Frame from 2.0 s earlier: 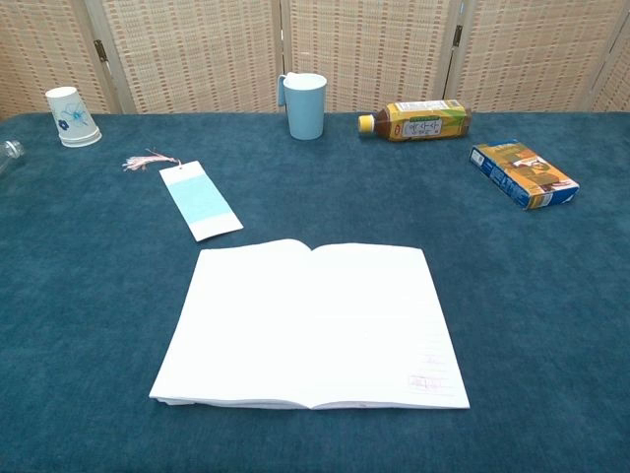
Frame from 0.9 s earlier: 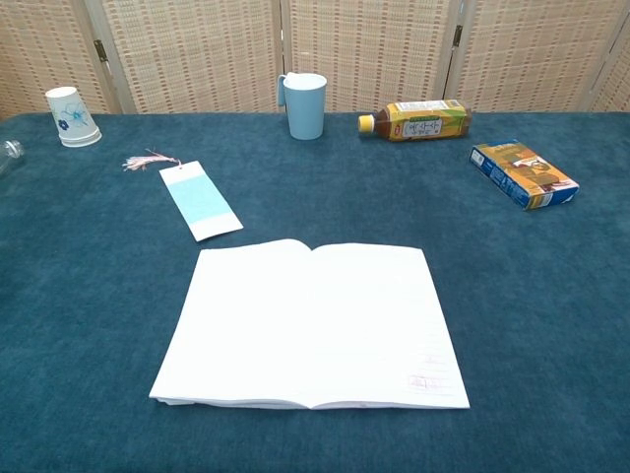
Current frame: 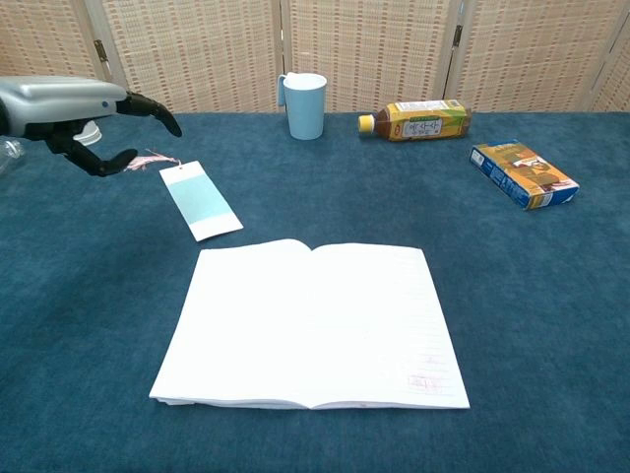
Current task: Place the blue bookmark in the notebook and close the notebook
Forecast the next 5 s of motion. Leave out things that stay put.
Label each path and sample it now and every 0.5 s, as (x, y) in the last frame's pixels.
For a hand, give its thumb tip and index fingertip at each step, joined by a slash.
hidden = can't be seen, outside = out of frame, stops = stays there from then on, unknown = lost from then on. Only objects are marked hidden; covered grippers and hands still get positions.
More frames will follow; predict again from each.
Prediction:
blue and white bookmark with pink tassel: (200, 200) (200, 200) (200, 200) (197, 200) (180, 199) stops
left robot hand: (135, 152)/(180, 135) (184, 175)/(212, 171) (206, 194)/(229, 191) (210, 200)/(229, 199) (190, 196)/(205, 198) (154, 198)/(168, 202) (127, 214)/(146, 215) (148, 233)/(170, 233) (192, 223)/(212, 220) (202, 194)/(219, 193) (199, 194)/(212, 194)

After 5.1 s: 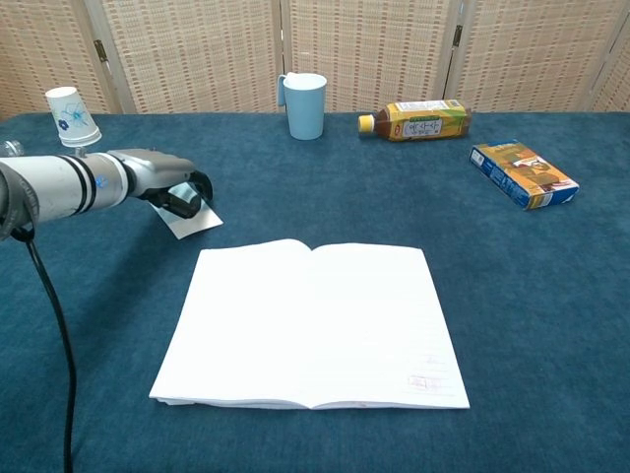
blue and white bookmark with pink tassel: (175, 199) (159, 200) (110, 214) (110, 214) (110, 214) (114, 215) (141, 226) (167, 240) stops
left robot hand: (198, 198)/(210, 198) (175, 202)/(187, 203) (137, 212)/(149, 215) (82, 193)/(99, 192) (60, 199)/(72, 197) (90, 205)/(101, 202) (132, 211)/(147, 206) (167, 224)/(193, 206) (154, 262)/(196, 202) (159, 284)/(203, 222) (144, 280)/(186, 219)

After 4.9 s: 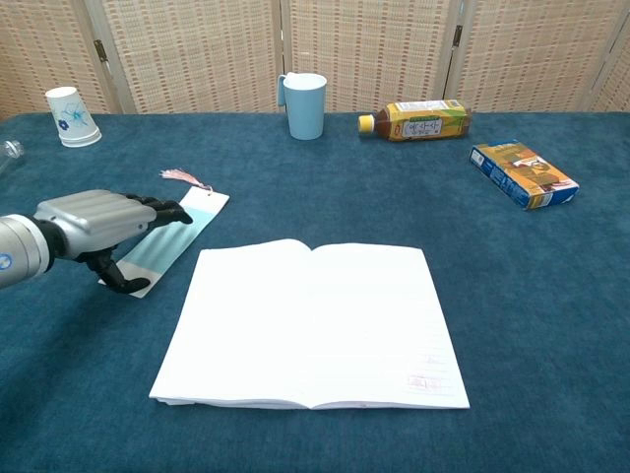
blue and white bookmark with pink tassel: (167, 240) (167, 240) (167, 240) (164, 237) (157, 229) (157, 229) (157, 229) (157, 229) (159, 230) (166, 239) (170, 246)
left robot hand: (149, 282)/(191, 222) (128, 272)/(167, 210) (167, 293)/(211, 229) (147, 282)/(184, 222) (120, 262)/(154, 203) (129, 245)/(155, 193) (148, 238)/(163, 197) (153, 239)/(165, 202) (158, 244)/(171, 208) (164, 253)/(183, 215) (155, 259)/(189, 210)

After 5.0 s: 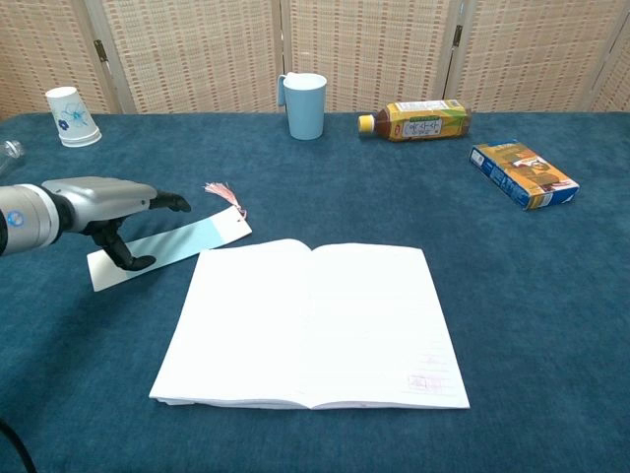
blue and white bookmark with pink tassel: (170, 246) (170, 246) (170, 246) (167, 242) (165, 240) (165, 240) (166, 240) (166, 240) (166, 239) (165, 236) (167, 230)
left robot hand: (155, 259)/(189, 210) (155, 267)/(187, 216) (147, 259)/(178, 208) (145, 258)/(176, 207) (136, 255)/(165, 205) (140, 264)/(171, 217) (142, 267)/(170, 225) (144, 264)/(170, 226) (144, 263)/(168, 224) (142, 259)/(165, 223) (144, 252)/(167, 217)

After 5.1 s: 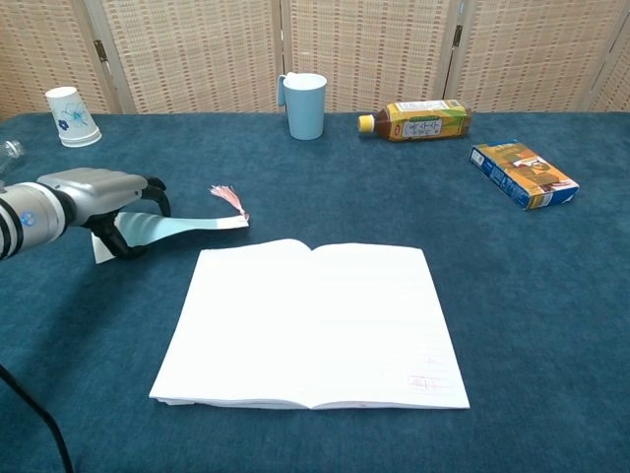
blue and white bookmark with pink tassel: (167, 229) (196, 209) (260, 218) (324, 274) (350, 316) (352, 303) (343, 311) (343, 311) (342, 313) (342, 322) (342, 326)
left robot hand: (145, 250)/(167, 216) (172, 231)/(198, 195) (222, 238)/(261, 198) (269, 284)/(325, 242) (292, 316)/(354, 279) (299, 303)/(359, 266) (292, 306)/(350, 265) (349, 292)/(375, 281) (365, 302)/(381, 293) (371, 326)/(378, 321) (326, 310)/(333, 311)

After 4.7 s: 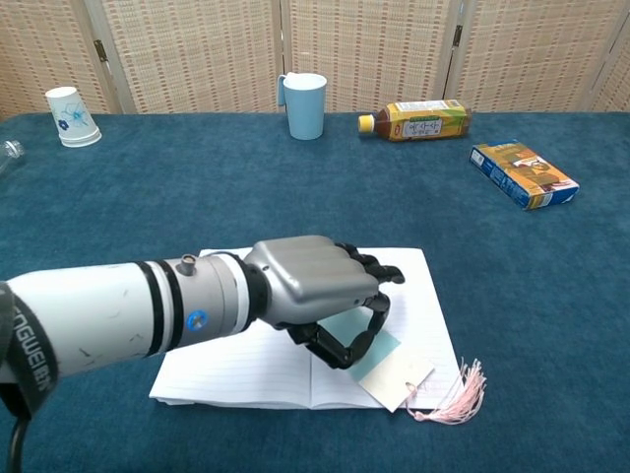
blue and white bookmark with pink tassel: (342, 326) (342, 326) (342, 326) (345, 326) (349, 327) (349, 327) (349, 327) (349, 327) (349, 327) (342, 321) (344, 312)
left robot hand: (370, 334)/(373, 331) (297, 293)/(307, 297) (253, 297)/(263, 301) (269, 293)/(278, 297) (290, 268)/(306, 265) (193, 192)/(222, 164) (75, 167)/(114, 127) (23, 165)/(66, 124) (1, 169)/(43, 127) (0, 174)/(35, 131) (0, 178)/(29, 135)
right robot hand: outside outside outside outside outside outside (628, 320)/(534, 205) (524, 362)/(415, 247) (438, 394)/(328, 291) (393, 398)/(285, 303) (341, 387)/(231, 286)

